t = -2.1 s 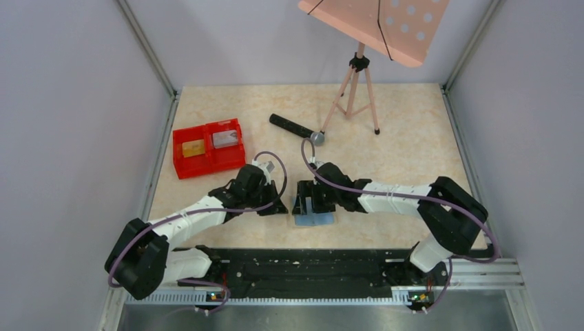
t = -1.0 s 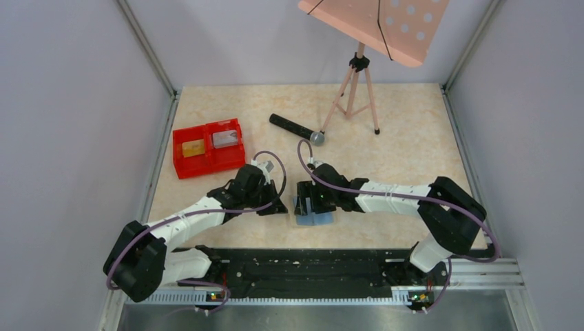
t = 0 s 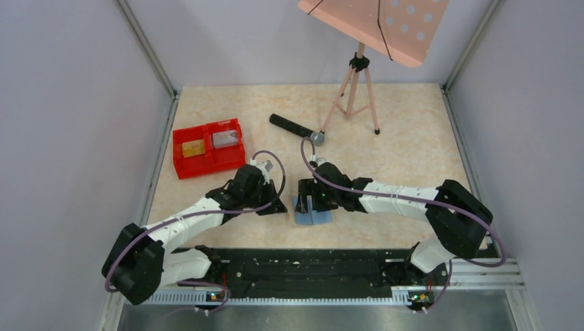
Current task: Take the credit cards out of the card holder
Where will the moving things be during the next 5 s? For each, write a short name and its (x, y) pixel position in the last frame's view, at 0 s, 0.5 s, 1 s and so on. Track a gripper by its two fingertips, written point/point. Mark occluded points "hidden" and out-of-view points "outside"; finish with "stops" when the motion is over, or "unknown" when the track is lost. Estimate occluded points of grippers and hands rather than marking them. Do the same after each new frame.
robot's left gripper: (286, 210)/(286, 210) (286, 210)/(286, 210) (286, 210)/(286, 210) (286, 210)/(286, 210) (284, 211)/(285, 211) (283, 212)/(283, 212) (282, 212)/(283, 212) (282, 212)/(282, 212) (283, 200)/(289, 200) (303, 198)/(306, 198) (301, 208)/(304, 208)
robot's right gripper: (297, 209)/(315, 207) (297, 210)/(315, 207) (292, 212)/(311, 209) (294, 213)/(311, 210) (299, 210)/(316, 207) (305, 207)/(321, 204) (309, 203)/(326, 200) (309, 204)/(325, 201) (307, 201)/(318, 199) (318, 197)/(326, 196) (315, 199)/(321, 198)

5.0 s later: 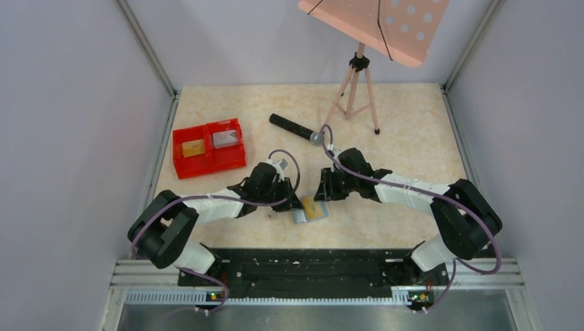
yellow credit card: (311, 208) (311, 208) (310, 208) (309, 209) (309, 209) (309, 209) (310, 209) (309, 208) (304, 208) (297, 204) (293, 197)
robot's left gripper: (302, 208)/(304, 207) (299, 210)/(302, 209) (299, 211)/(301, 210) (300, 210)/(303, 209) (302, 209)/(305, 209) (301, 211)/(304, 210) (304, 211)/(306, 210) (305, 210)/(305, 210) (301, 210)/(301, 210) (291, 205)/(291, 205) (289, 199)/(289, 199)

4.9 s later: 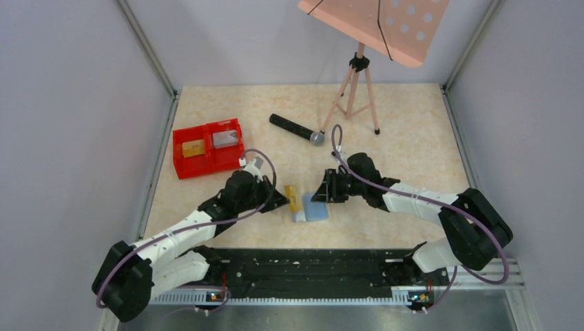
yellow credit card: (293, 198) (295, 195) (297, 198) (300, 204) (303, 212) (302, 216) (301, 219) (300, 217) (298, 214) (267, 186) (230, 165)
robot's left gripper: (289, 201)/(289, 201) (290, 192)/(290, 192) (288, 190)/(290, 189) (283, 189)/(290, 189) (294, 199)/(297, 200) (291, 200)/(294, 201) (293, 211)/(295, 211) (293, 209)/(294, 209) (292, 207)/(292, 207) (256, 173)/(256, 173) (209, 147)/(209, 147)
robot's right gripper: (312, 199)/(318, 199) (302, 191)/(308, 192) (302, 192)/(302, 192) (308, 210)/(308, 210) (310, 216)/(310, 216) (309, 221)/(309, 221) (309, 222)/(309, 222) (308, 221)/(308, 221) (307, 220)/(307, 219) (304, 211)/(308, 203) (303, 209)/(311, 201)

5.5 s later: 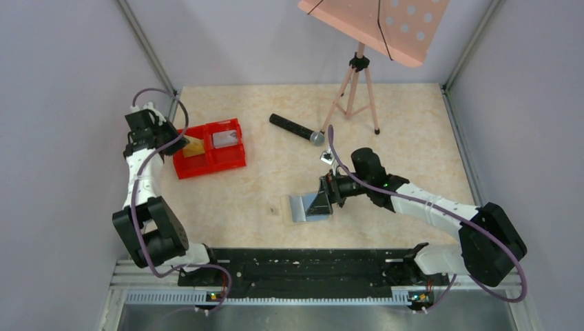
robot's left gripper: (188, 141)/(188, 141) (187, 142)/(187, 142) (190, 143)/(190, 143) (190, 136)/(190, 136) (190, 140)/(191, 140) (187, 138)/(189, 136) (182, 138)/(186, 135) (188, 137)/(190, 136) (195, 155)/(195, 155) stops

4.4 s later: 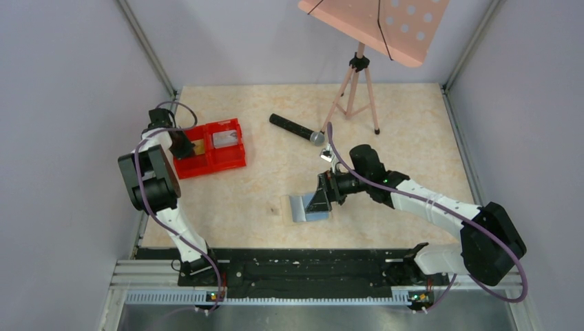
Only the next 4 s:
robot's left gripper: (195, 154)/(195, 154) (195, 156)/(195, 156) (196, 156)/(196, 156) (195, 154)/(195, 154) (195, 154)/(195, 154) (199, 139)/(199, 138) (244, 132)/(249, 130) (249, 151)/(267, 153) (245, 164)/(264, 166)
robot's right gripper: (306, 210)/(315, 202) (306, 210)/(315, 202) (306, 211)/(316, 202) (306, 210)/(316, 201) (306, 210)/(316, 201) (307, 204)/(319, 196) (318, 184)/(336, 176) (340, 165)/(364, 161) (344, 167)/(368, 166)

